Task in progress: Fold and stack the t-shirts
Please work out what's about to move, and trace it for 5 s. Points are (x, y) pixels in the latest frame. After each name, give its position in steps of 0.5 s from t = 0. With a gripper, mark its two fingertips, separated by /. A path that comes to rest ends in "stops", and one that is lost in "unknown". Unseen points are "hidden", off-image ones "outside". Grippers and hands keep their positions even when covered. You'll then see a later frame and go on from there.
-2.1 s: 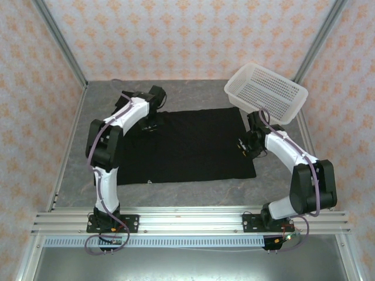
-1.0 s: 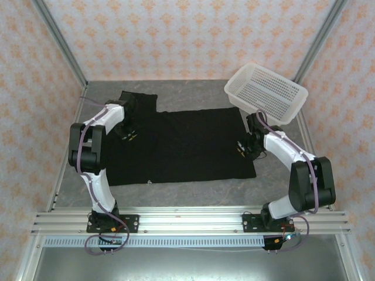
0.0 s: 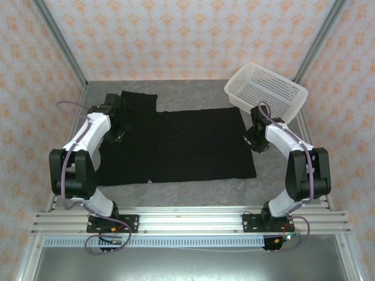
black floral t-shirt: (173, 143) (172, 144) (164, 150) (161, 153) stops
white plastic basket: (266, 95) (266, 95) (266, 95) (266, 95) (266, 95) (270, 94) (273, 94) stops
left gripper: (118, 141)/(124, 135) (114, 169)/(122, 161) (104, 174)/(111, 165) (100, 149)/(107, 143) (116, 104)/(122, 99) (118, 102)/(123, 98) (120, 100)/(125, 96) (122, 98)/(126, 95) (127, 100)/(132, 96) (130, 106)/(135, 102) (128, 107)/(134, 103)
right gripper: (246, 142)/(251, 149) (235, 158)/(242, 164) (228, 165)/(238, 171) (226, 151)/(238, 158) (220, 123)/(230, 129) (227, 117)/(236, 123) (234, 111)/(243, 117) (239, 107)/(247, 113) (234, 115)/(242, 120) (230, 116)/(239, 122) (223, 121)/(232, 127)

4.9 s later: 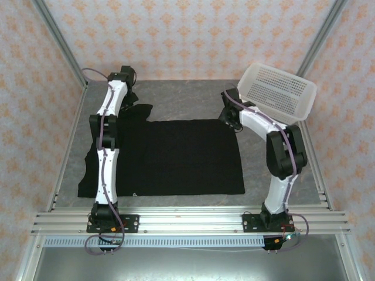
black floral t-shirt: (161, 154) (161, 154) (161, 154) (162, 153) (172, 150) (176, 153) (177, 158) (176, 162) stops
left gripper: (128, 108)/(134, 104) (128, 105)/(134, 100) (129, 104)/(134, 100) (130, 102)/(134, 100) (132, 100)/(137, 97) (124, 114)/(128, 110) (112, 136)/(116, 132) (107, 161)/(111, 158) (104, 170)/(108, 167) (104, 177)/(108, 174) (104, 181)/(108, 178)
right gripper: (222, 122)/(232, 128) (224, 118)/(234, 124) (226, 119)/(234, 124) (228, 121)/(233, 124) (237, 117)/(242, 120) (240, 122)/(245, 125) (243, 132)/(248, 135) (244, 144)/(249, 147) (246, 149)/(250, 152) (247, 152)/(252, 155) (245, 153)/(250, 156)

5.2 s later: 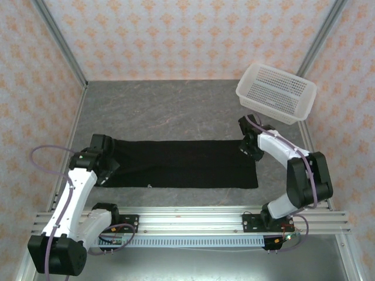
black floral t-shirt: (176, 164) (176, 164) (176, 164) (176, 164) (176, 164) (176, 164) (180, 159) (183, 154) (194, 147) (206, 141) (206, 141)
left gripper: (104, 183)/(108, 179) (104, 182)/(109, 178) (105, 182)/(111, 177) (105, 177)/(111, 172) (104, 168)/(111, 163) (103, 160)/(110, 155) (109, 154)/(116, 148) (114, 149)/(121, 142) (132, 129)/(139, 123) (152, 111)/(160, 103) (154, 122)/(162, 111)
right gripper: (244, 153)/(250, 156) (243, 154)/(249, 158) (242, 154)/(249, 159) (242, 154)/(249, 158) (242, 152)/(249, 157) (242, 151)/(249, 155) (242, 150)/(249, 154) (243, 150)/(250, 154) (246, 155)/(253, 161) (248, 156)/(258, 164) (246, 152)/(258, 157)

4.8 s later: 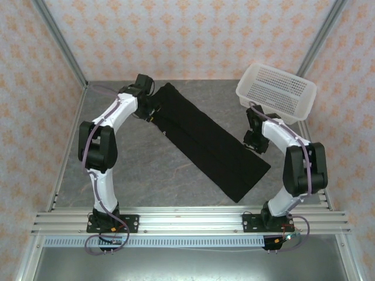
black floral t-shirt: (206, 141) (207, 142) (200, 142) (192, 139) (191, 138) (191, 138) (190, 138) (190, 139) (189, 140) (189, 133) (188, 127)
left gripper: (151, 121)/(159, 110) (159, 123)/(166, 113) (166, 110)/(172, 102) (170, 106)/(176, 97) (162, 154)/(173, 148) (159, 190)/(172, 185) (163, 196)/(173, 192) (165, 197)/(172, 194) (164, 200)/(170, 197) (164, 183)/(169, 179) (164, 165)/(168, 162)
right gripper: (247, 148)/(258, 155) (245, 157)/(257, 162) (222, 172)/(235, 177) (203, 170)/(214, 179) (211, 173)/(225, 180) (218, 180)/(233, 185) (215, 188)/(230, 192) (212, 192)/(223, 195) (214, 193)/(220, 196) (213, 176)/(218, 179) (212, 159)/(217, 162)

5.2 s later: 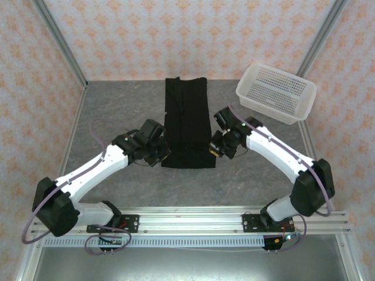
black floral t-shirt: (187, 124) (187, 119) (187, 117) (187, 116) (187, 116) (187, 116) (187, 116) (187, 116) (187, 122) (187, 149) (188, 149)
left gripper: (163, 159)/(168, 155) (165, 132)/(169, 128) (166, 123)/(171, 119) (165, 119)/(172, 114) (158, 130)/(169, 122) (155, 152)/(166, 141) (159, 157)/(169, 146) (164, 153)/(168, 149) (164, 157)/(169, 153) (161, 185)/(165, 182) (161, 168)/(163, 165)
right gripper: (211, 152)/(216, 155) (206, 124)/(211, 128) (206, 116)/(211, 120) (204, 110)/(212, 115) (207, 114)/(219, 122) (208, 135)/(221, 144) (205, 146)/(217, 156) (208, 149)/(214, 153) (208, 152)/(213, 156) (212, 177)/(218, 179) (215, 161)/(220, 164)

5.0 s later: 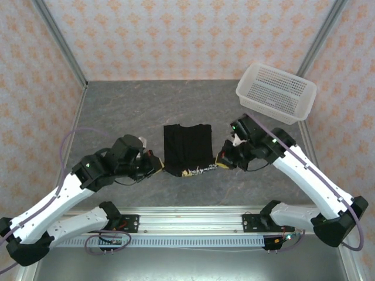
black floral t-shirt: (188, 149) (190, 149) (190, 145) (190, 145) (190, 145) (183, 140) (162, 128) (140, 116) (125, 106) (115, 99) (112, 102)
left gripper: (161, 170)/(163, 166) (161, 143)/(163, 140) (160, 131)/(170, 122) (168, 139)/(177, 130) (182, 153)/(187, 148) (184, 158)/(187, 155) (164, 143)/(166, 139) (144, 127)/(146, 123) (129, 116)/(131, 112) (118, 113)/(120, 107) (111, 124)/(117, 112)
right gripper: (216, 163)/(220, 166) (213, 135)/(218, 140) (207, 118)/(216, 127) (210, 123)/(220, 133) (216, 134)/(225, 144) (220, 141)/(229, 152) (219, 140)/(228, 151) (218, 139)/(228, 150) (217, 138)/(227, 149) (215, 133)/(224, 144) (214, 120)/(221, 131)

